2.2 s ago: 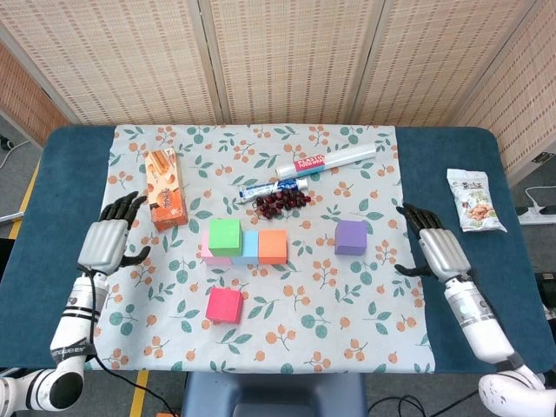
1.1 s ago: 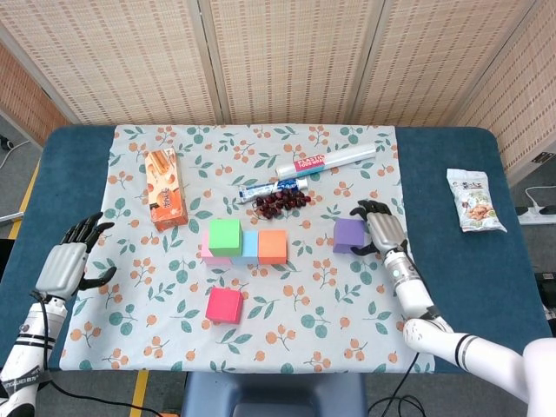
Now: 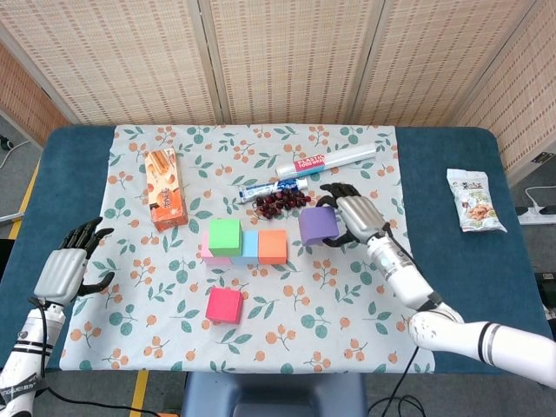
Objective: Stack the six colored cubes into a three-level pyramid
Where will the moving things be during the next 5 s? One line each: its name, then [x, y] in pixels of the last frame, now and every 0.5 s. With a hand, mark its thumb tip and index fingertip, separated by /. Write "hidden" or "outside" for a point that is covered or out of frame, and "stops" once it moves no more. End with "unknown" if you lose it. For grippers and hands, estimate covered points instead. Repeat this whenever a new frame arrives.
purple cube: [318, 225] [278, 231] [264, 236] [260, 238] [257, 237] [257, 234] [257, 231] [258, 232] [257, 234] stops
right robot hand: [323, 240]/[317, 205] [284, 245]/[276, 210] [269, 250]/[261, 215] [264, 251]/[257, 217] [262, 250]/[256, 216] [261, 249]/[254, 211] [264, 247]/[257, 206] [268, 245]/[262, 210] [268, 247]/[262, 211] [266, 251]/[260, 216] [266, 250]/[260, 216]

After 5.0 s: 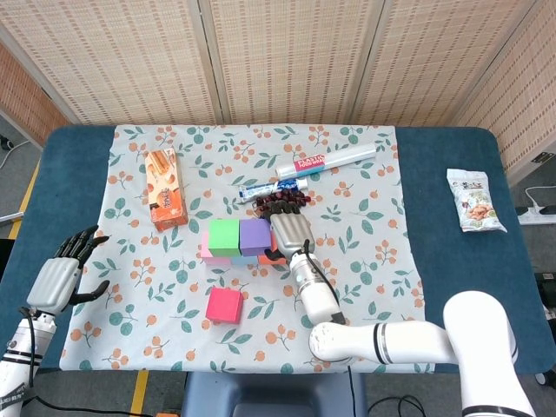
left robot hand: [108, 281]/[109, 238] [107, 282]/[108, 238] [107, 282]/[108, 238] [108, 282]/[108, 238] [112, 281]/[112, 236] [128, 269]/[131, 225] [168, 250]/[178, 207] [194, 244]/[207, 202] [206, 242]/[219, 201] [209, 241]/[224, 201] [205, 240]/[218, 199]
right robot hand: [266, 250]/[260, 216] [264, 250]/[259, 216] [263, 250]/[258, 216] [264, 250]/[259, 216] [265, 252]/[260, 206] [276, 248]/[272, 197] [325, 223]/[329, 166] [350, 224]/[356, 166] [360, 222]/[368, 165] [364, 222]/[373, 166] [363, 226]/[370, 171]

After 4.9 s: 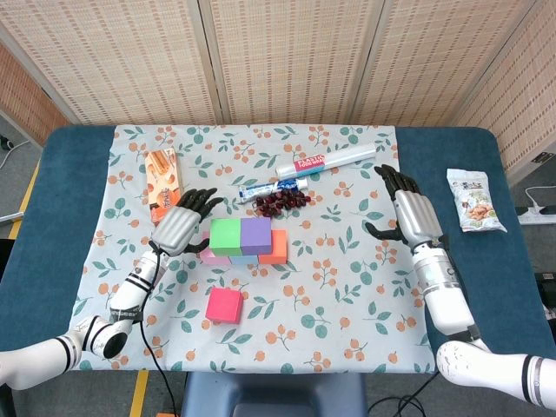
red cube: [224, 305] [224, 305] [224, 305] [224, 305] [224, 305] [224, 305] [224, 305] [224, 305] [224, 305] [221, 301] [208, 245]
left robot hand: [208, 241]/[222, 200] [191, 240]/[202, 198] [153, 256]/[159, 212] [147, 269]/[154, 225] [146, 271]/[153, 227] [149, 282]/[162, 246] [185, 315]/[207, 280] [209, 326]/[235, 289] [221, 321]/[242, 291] [218, 319]/[236, 286] [207, 260]/[219, 222]
right robot hand: [366, 223]/[374, 168] [350, 237]/[351, 184] [321, 247]/[318, 200] [295, 248]/[290, 202] [285, 245]/[276, 202] [301, 239]/[297, 195] [357, 226]/[364, 173] [386, 223]/[397, 167] [394, 225]/[407, 169] [400, 226]/[414, 169] [407, 226]/[424, 168]

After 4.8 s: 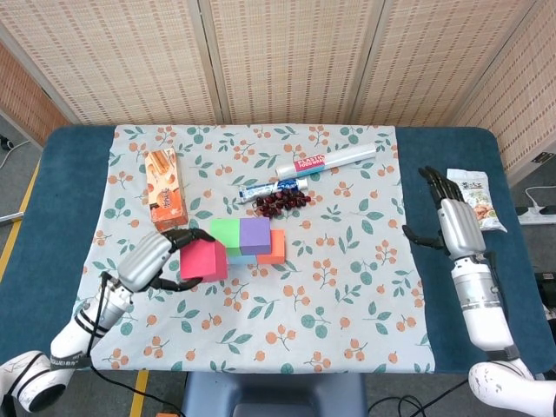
red cube: [203, 261] [216, 221] [231, 221] [235, 224] stops
left robot hand: [202, 279]/[215, 240] [216, 233]/[225, 195] [232, 234]/[242, 198] [236, 238]/[249, 203] [237, 240]/[251, 206] [238, 240]/[253, 207] [239, 238]/[254, 206] [238, 238]/[253, 205] [238, 240]/[252, 207] [239, 241]/[253, 207] [238, 244]/[255, 203]
right robot hand: [403, 227]/[419, 169] [414, 226]/[433, 167] [422, 222]/[444, 164] [425, 223]/[447, 165] stops

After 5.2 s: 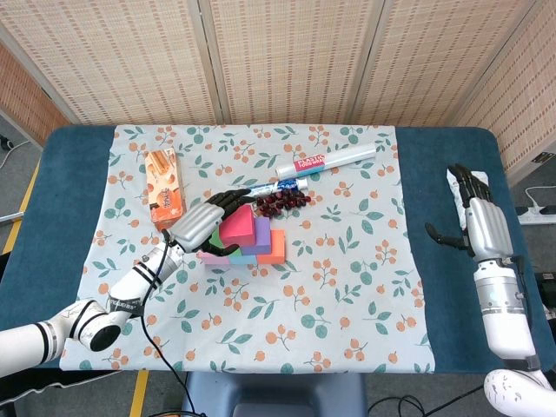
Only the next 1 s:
left robot hand: [238, 246]/[255, 200] [199, 238]/[211, 186] [133, 244]/[132, 192]
right robot hand: [427, 224]/[448, 167] [420, 231]/[438, 174] [410, 244]/[422, 187]

